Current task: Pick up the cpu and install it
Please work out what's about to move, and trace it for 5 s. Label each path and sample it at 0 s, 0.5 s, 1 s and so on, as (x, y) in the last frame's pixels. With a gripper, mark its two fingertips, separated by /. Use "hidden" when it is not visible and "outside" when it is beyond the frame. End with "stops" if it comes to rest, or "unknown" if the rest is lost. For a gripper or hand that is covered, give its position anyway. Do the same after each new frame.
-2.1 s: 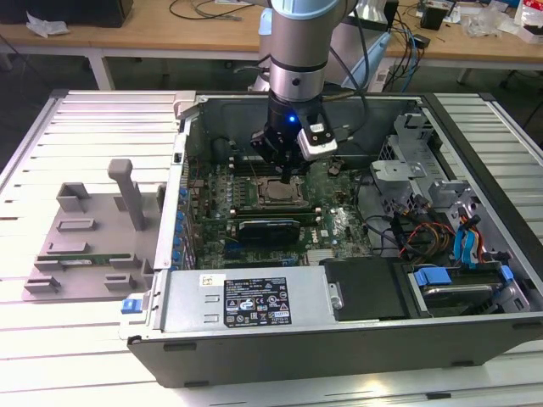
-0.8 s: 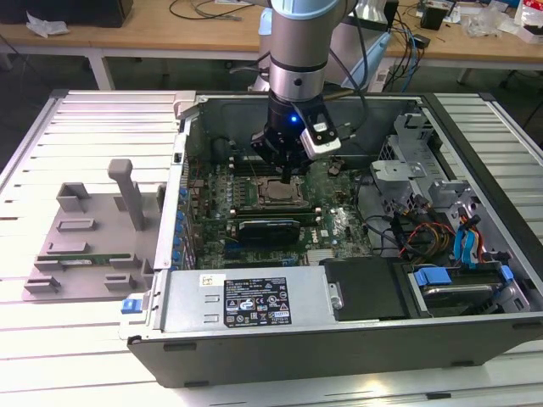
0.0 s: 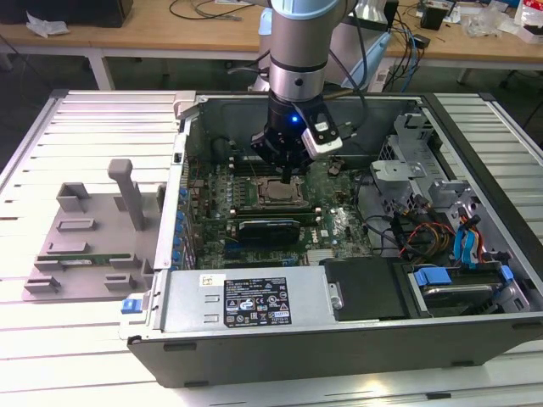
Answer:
gripper: (286, 190)/(286, 190) (286, 190)/(286, 190) (286, 190)/(286, 190) (286, 189)/(286, 190) (286, 189)/(286, 189) (286, 189)/(286, 189) (284, 190)/(284, 190) (281, 190)/(280, 190) (277, 190)/(277, 190) (275, 190)/(275, 190) (271, 190)/(271, 190)

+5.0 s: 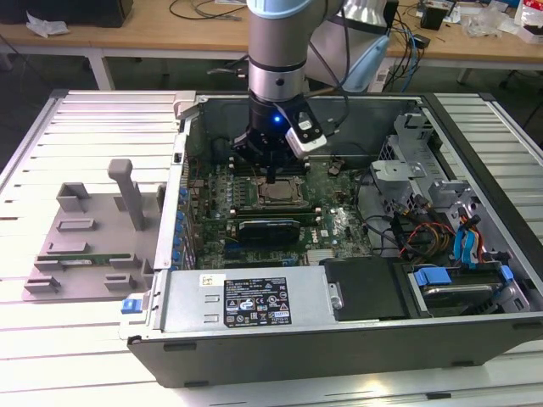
gripper: (271, 190)/(271, 190) (268, 190)/(268, 190) (265, 190)/(265, 190) (261, 190)/(260, 190) (259, 190)/(259, 190) (259, 188)/(259, 188) (257, 187)/(257, 187) (256, 186)/(256, 186) stops

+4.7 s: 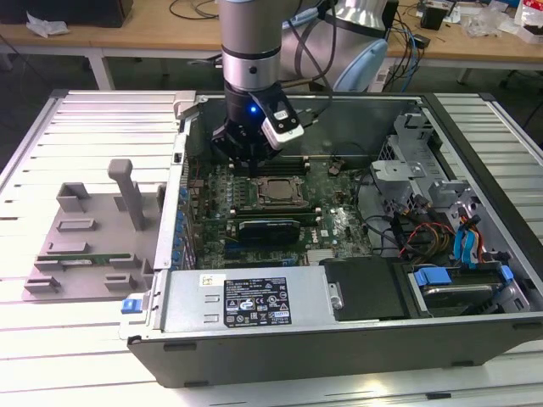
thin metal CPU socket lever: (252, 168) (252, 168) (252, 168) (252, 168) (252, 168) (252, 168) (253, 168) (254, 168) (256, 167) (262, 168) (272, 169)
gripper: (253, 185)/(253, 185) (252, 185)/(252, 185) (249, 184)/(248, 184) (246, 180)/(245, 180) (243, 176)/(243, 176) (240, 172)/(240, 172) (240, 168)/(239, 168) (244, 168)/(244, 168) (251, 168)/(251, 168) (257, 168)/(257, 168) (262, 168)/(262, 168)

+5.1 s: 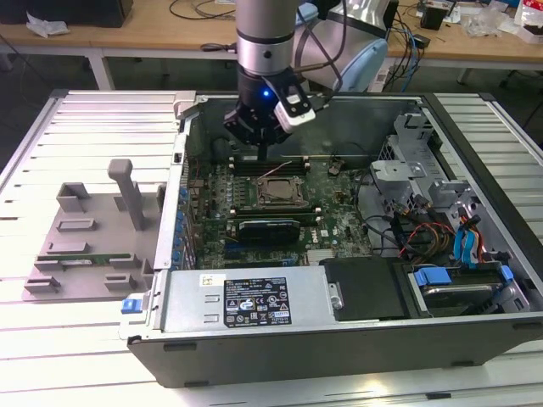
gripper: (262, 168)/(262, 168) (264, 169)/(264, 169) (264, 170)/(264, 170) (266, 173)/(265, 173) (266, 177)/(266, 177) (267, 177)/(267, 177) (268, 177)/(268, 177) (273, 179)/(272, 179) (276, 180)/(276, 180) (280, 182)/(280, 182) (285, 184)/(284, 184)

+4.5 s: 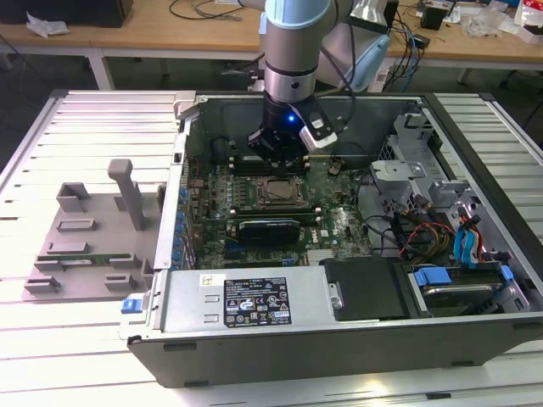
gripper: (280, 182)/(280, 182) (285, 184)/(284, 184) (287, 185)/(286, 185) (288, 185)/(287, 185) (291, 184)/(291, 184) (292, 180)/(291, 180) (293, 183)/(292, 183) (294, 190)/(293, 191) (295, 188)/(295, 188) (296, 183)/(296, 183) (296, 183)/(296, 183)

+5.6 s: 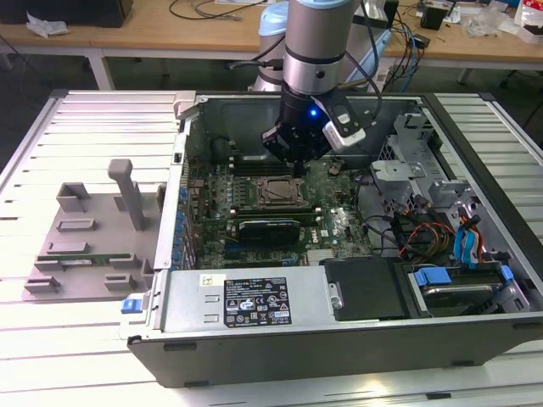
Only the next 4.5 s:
gripper: (296, 184)/(296, 184) (296, 186)/(296, 186) (297, 192)/(297, 192) (299, 199)/(298, 199) (297, 199)/(297, 199) (289, 204)/(288, 204) (281, 208)/(281, 208) (277, 211)/(277, 211) (276, 213)/(275, 213) (274, 216)/(274, 216)

